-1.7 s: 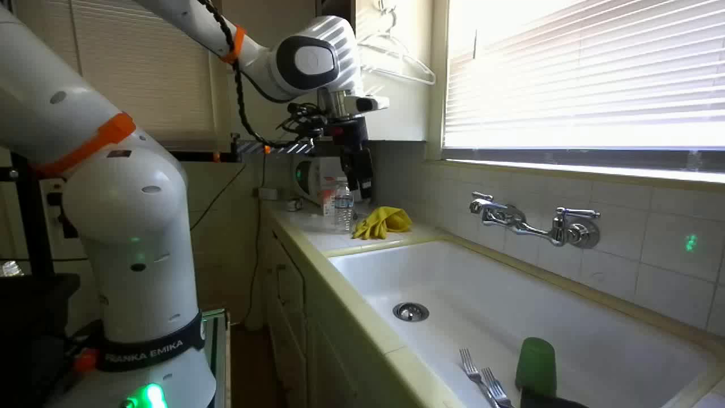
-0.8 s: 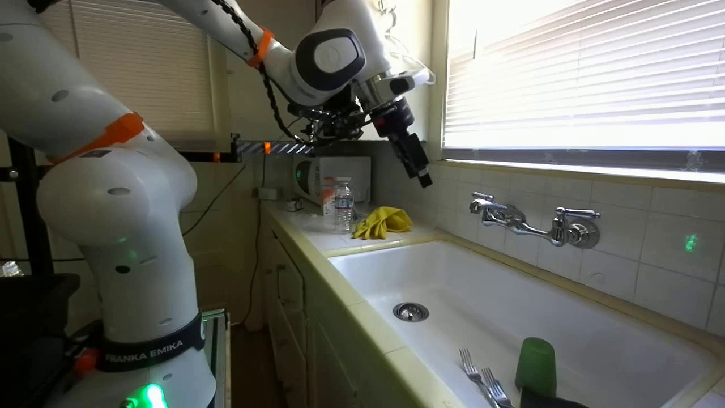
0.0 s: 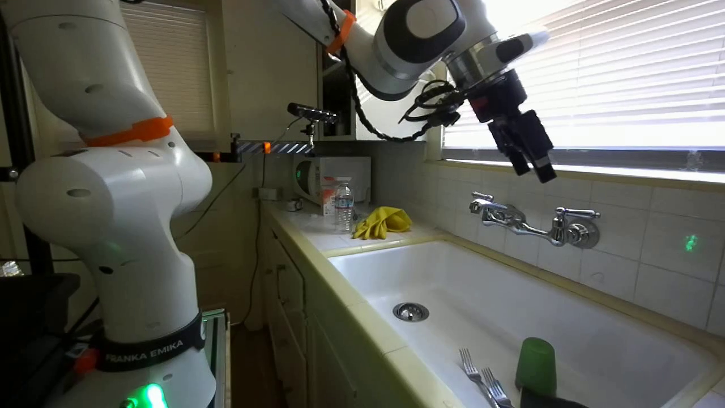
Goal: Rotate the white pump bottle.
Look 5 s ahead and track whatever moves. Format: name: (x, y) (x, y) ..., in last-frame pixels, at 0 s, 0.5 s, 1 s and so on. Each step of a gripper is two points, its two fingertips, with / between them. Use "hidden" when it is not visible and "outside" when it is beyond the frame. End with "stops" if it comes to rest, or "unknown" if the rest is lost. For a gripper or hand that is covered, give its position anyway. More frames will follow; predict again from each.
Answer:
gripper: (549, 180)/(525, 174) (578, 184)/(550, 178) (607, 189)/(579, 181) (667, 199)/(627, 190) outside/(695, 188) outside outside outside outside outside outside

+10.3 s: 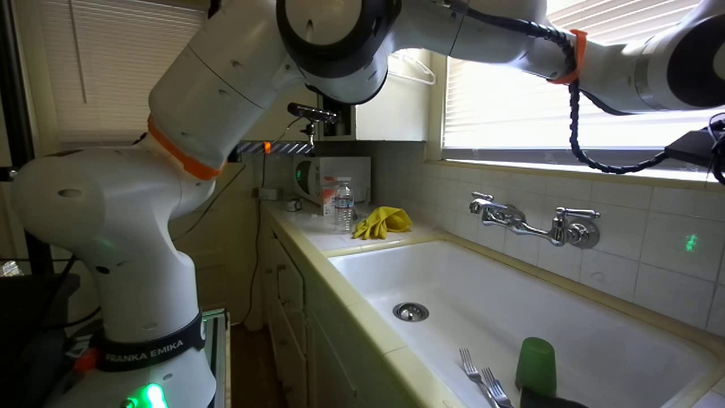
gripper: outside outside outside outside outside outside outside outside outside outside/(718, 196) (687, 201)/(641, 183)

